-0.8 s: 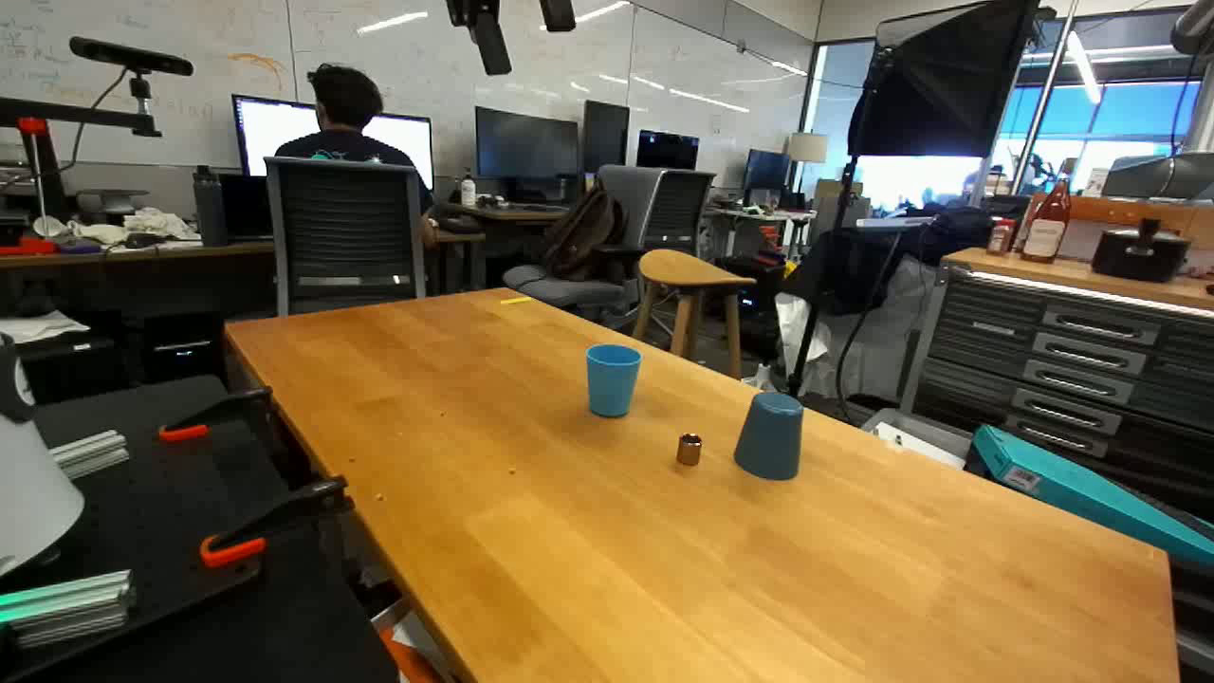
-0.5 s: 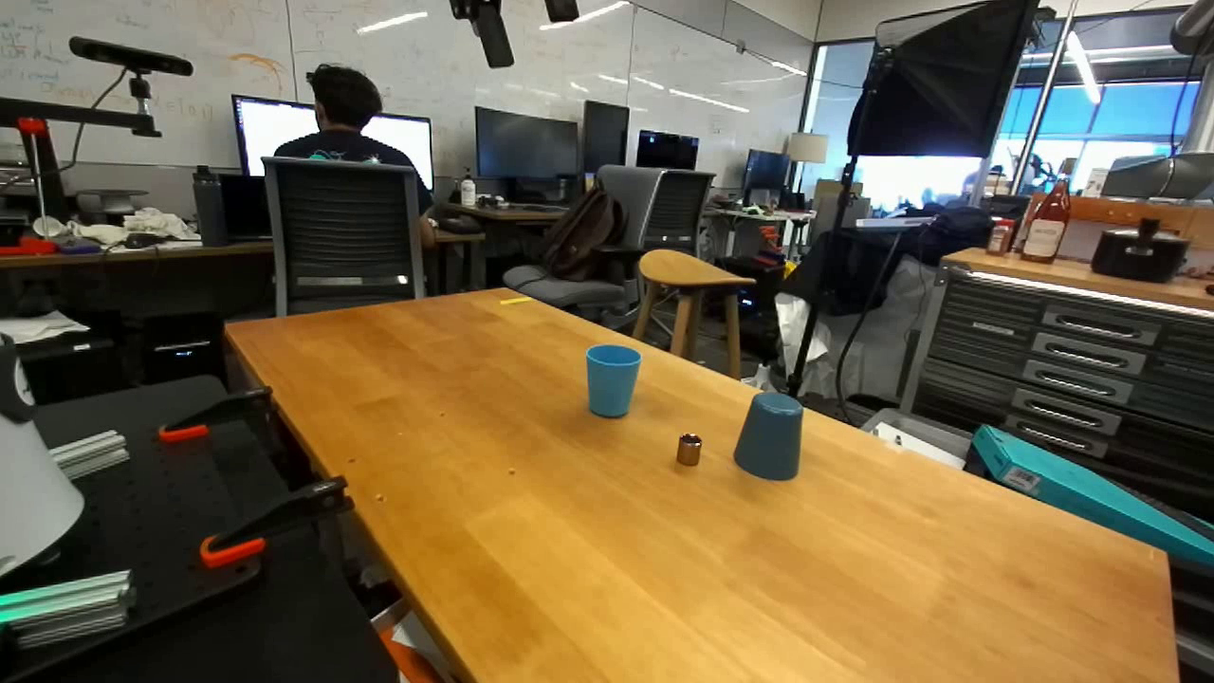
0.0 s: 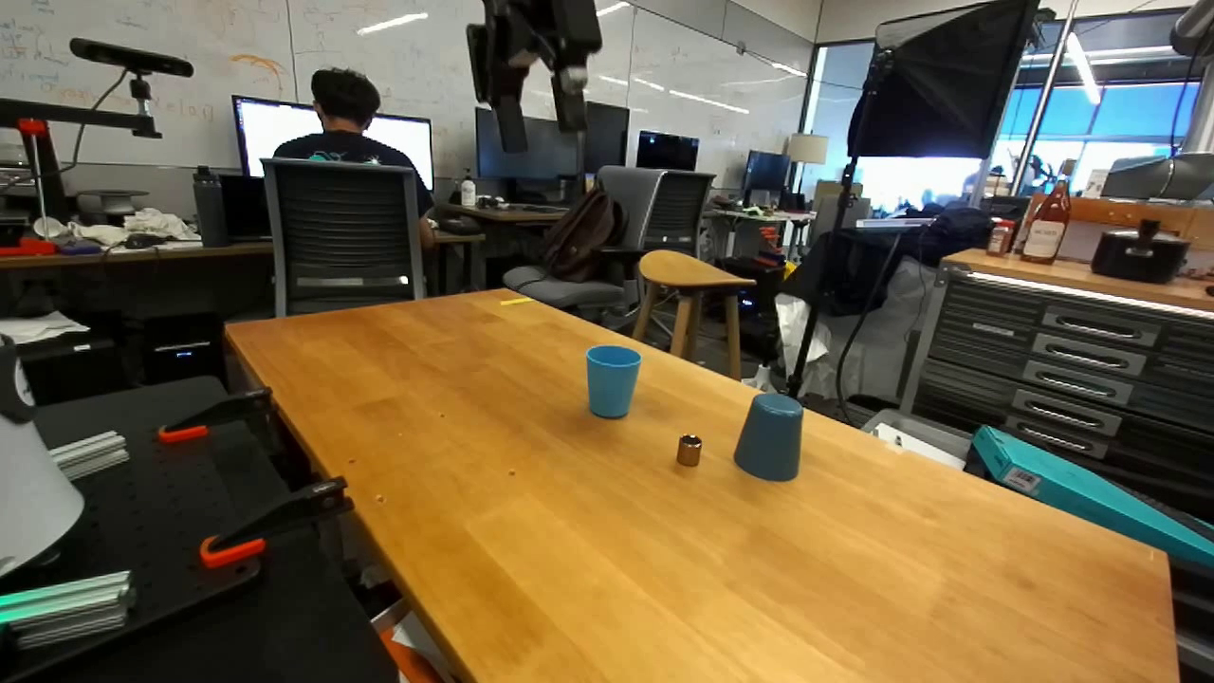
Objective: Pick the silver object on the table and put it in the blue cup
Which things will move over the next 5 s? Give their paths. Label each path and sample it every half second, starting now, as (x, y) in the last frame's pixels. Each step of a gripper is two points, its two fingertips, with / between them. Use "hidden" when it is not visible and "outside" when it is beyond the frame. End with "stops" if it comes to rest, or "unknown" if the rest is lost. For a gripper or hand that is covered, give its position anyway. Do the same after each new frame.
small silver metal cylinder: (689, 450) (689, 450) (689, 450) (689, 450) (689, 450) (689, 450) (686, 450) (674, 415) (642, 360) (605, 326) hidden
gripper: (574, 129)/(519, 150) (598, 337)/(561, 306) (598, 377)/(565, 342) (665, 433)/(634, 400) (684, 459)/(663, 424) (701, 469)/(682, 434) (684, 465)/(677, 449) (684, 451)/(678, 438) (642, 360)/(636, 349) (595, 341)/(590, 331) (598, 358)/(594, 348)

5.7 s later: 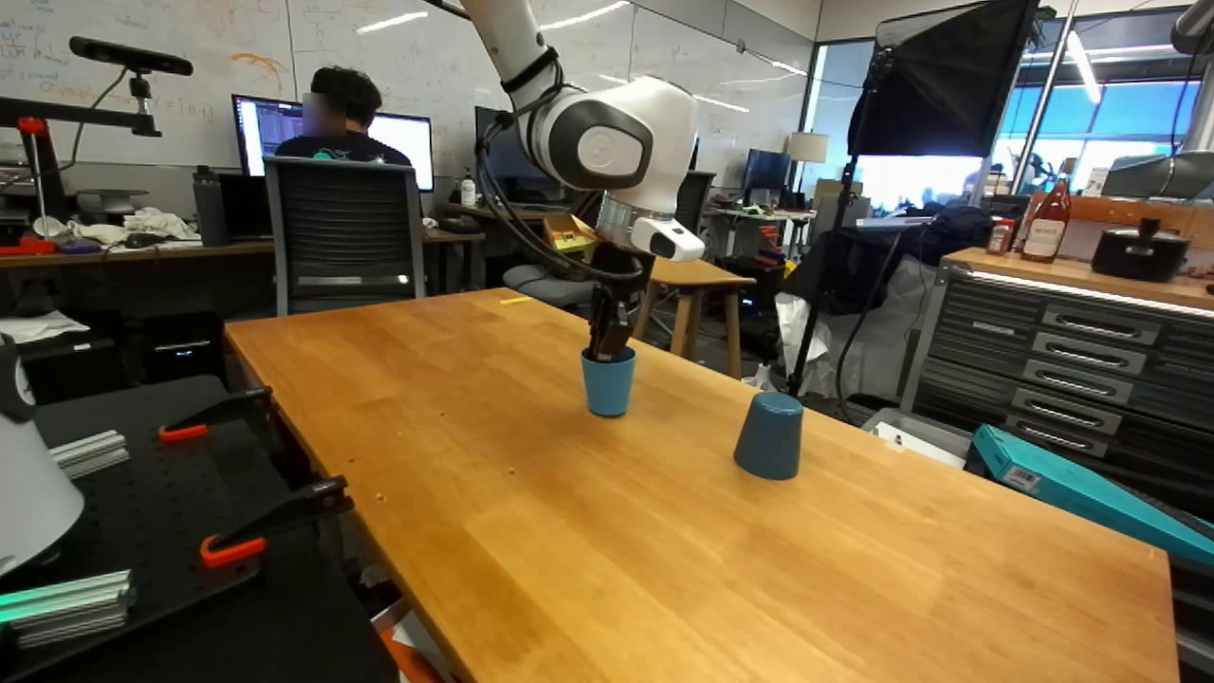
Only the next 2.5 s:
light blue plastic cup: (607, 381) (610, 378) (626, 375) (631, 373) (619, 373) (607, 372)
gripper: (598, 374)/(593, 364) (605, 388)/(601, 377) (646, 384)/(640, 370) (657, 363)/(657, 363) (611, 366)/(611, 365) (593, 344)/(593, 342)

